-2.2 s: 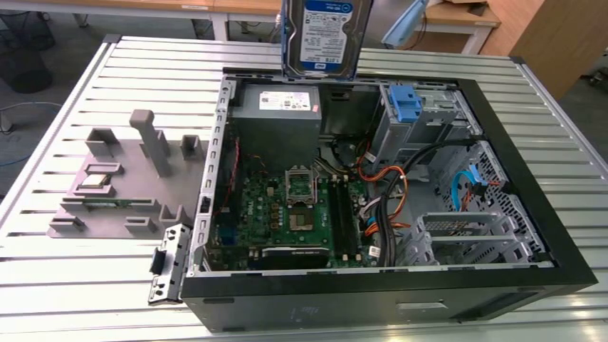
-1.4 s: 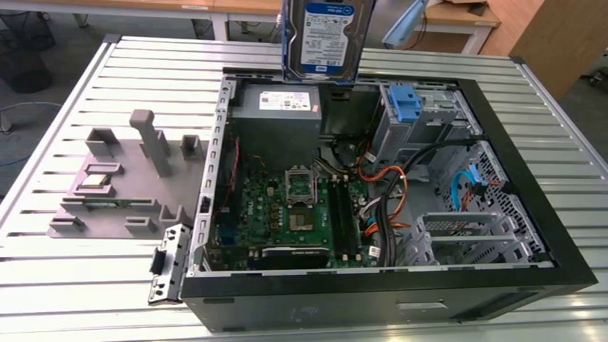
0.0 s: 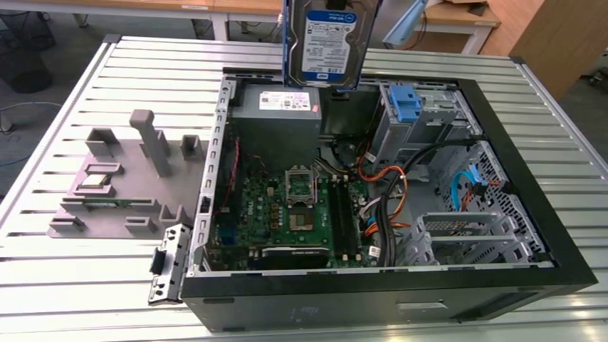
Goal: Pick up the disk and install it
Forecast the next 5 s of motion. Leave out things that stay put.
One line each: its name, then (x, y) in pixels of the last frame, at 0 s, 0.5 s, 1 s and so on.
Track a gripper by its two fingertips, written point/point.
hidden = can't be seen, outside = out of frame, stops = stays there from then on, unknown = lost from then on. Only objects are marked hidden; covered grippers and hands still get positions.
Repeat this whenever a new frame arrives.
hard drive in blue caddy: (328, 39) (329, 41) (330, 43) (330, 44) (331, 46) (331, 47) (331, 48) (332, 49) (332, 50) stops
gripper: outside/(332, 8) outside/(332, 10) (332, 0)/(333, 12) (332, 2)/(334, 14) (333, 3)/(334, 15) (333, 4)/(334, 16) (333, 5)/(335, 17) (333, 5)/(335, 18) (334, 7)/(335, 19) (334, 8)/(336, 20) (335, 11)/(337, 24)

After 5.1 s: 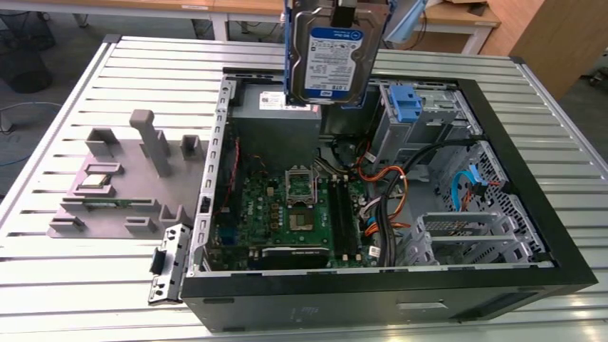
hard drive in blue caddy: (333, 54) (335, 58) (335, 61) (336, 63) (337, 66) (338, 69) (339, 73) (340, 76) (341, 80) (342, 84) (343, 88)
gripper: (335, 12)/(337, 24) (336, 15)/(338, 28) (337, 19)/(339, 32) (338, 22)/(339, 35) (338, 24)/(340, 38) (339, 27)/(341, 42) (340, 30)/(342, 45) (341, 34)/(343, 49) (342, 39)/(344, 54) (343, 42)/(345, 58) (344, 45)/(346, 61)

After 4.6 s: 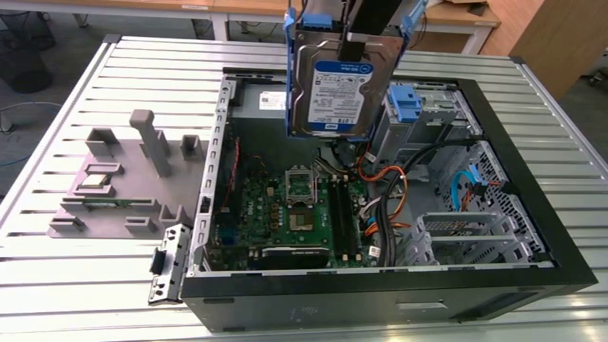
hard drive in blue caddy: (342, 85) (343, 89) (344, 93) (346, 98) (347, 103) (348, 108) (349, 113) (350, 118) (351, 119) (352, 120) (364, 120)
gripper: (343, 43)/(345, 58) (344, 46)/(346, 62) (345, 50)/(347, 67) (346, 56)/(349, 73) (348, 61)/(350, 79) (349, 66)/(351, 84) (350, 71)/(353, 89) (351, 75)/(354, 94) (351, 77)/(354, 96) (352, 77)/(354, 96) (360, 77)/(363, 96)

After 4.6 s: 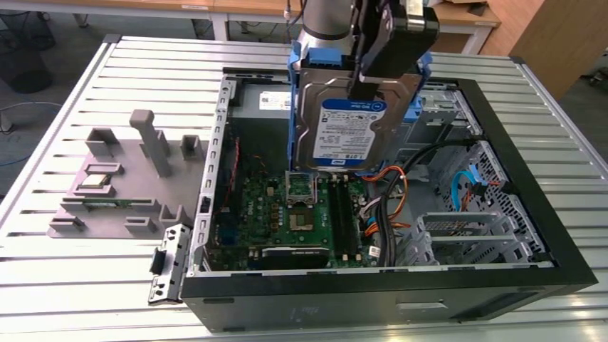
hard drive in blue caddy: (352, 120) (367, 120) (382, 121) (396, 121) (411, 121) (417, 122) (418, 122) (418, 122) stops
gripper: (352, 77)/(355, 96) (363, 77)/(367, 96) (383, 78)/(387, 97) (402, 78)/(407, 97) (425, 79)/(432, 98) (426, 79)/(433, 98) (426, 79)/(433, 98) (427, 80)/(434, 99) stops

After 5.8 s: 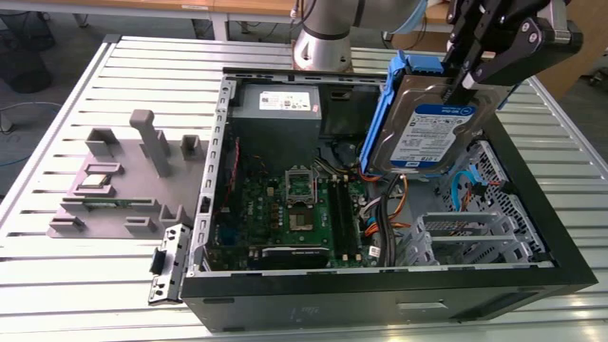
hard drive in blue caddy: (432, 123) (436, 128) (439, 134) (442, 140) (444, 147) (447, 154) (452, 159) (460, 161) (468, 163) (476, 166) (488, 173)
gripper: (442, 80)/(450, 99) (445, 83)/(452, 102) (448, 89)/(456, 108) (453, 96)/(461, 117) (457, 104)/(466, 126) (461, 113)/(470, 135) (463, 115)/(472, 138) (469, 116)/(478, 138) (483, 117)/(493, 140) (494, 124)/(505, 147) (505, 129)/(517, 153)

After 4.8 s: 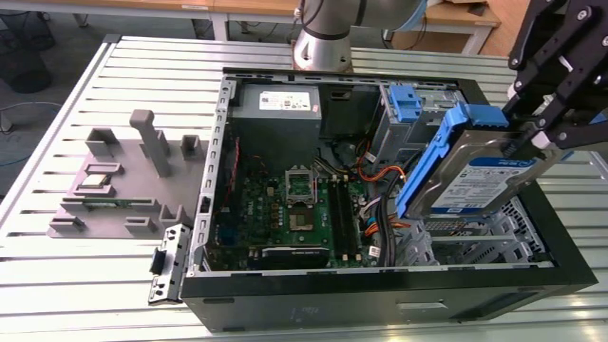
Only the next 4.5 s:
hard drive in blue caddy: (482, 170) (497, 175) (511, 176) (516, 179) (519, 182) (519, 184) (515, 187) stops
gripper: (500, 127)/(512, 151) (514, 131)/(526, 155) (532, 133)/(545, 157) (543, 136)/(557, 159) (545, 140)/(559, 163) (542, 145)/(555, 168) (538, 149)/(551, 172) (538, 149)/(551, 172) (536, 150)/(549, 173) (533, 151)/(546, 174)

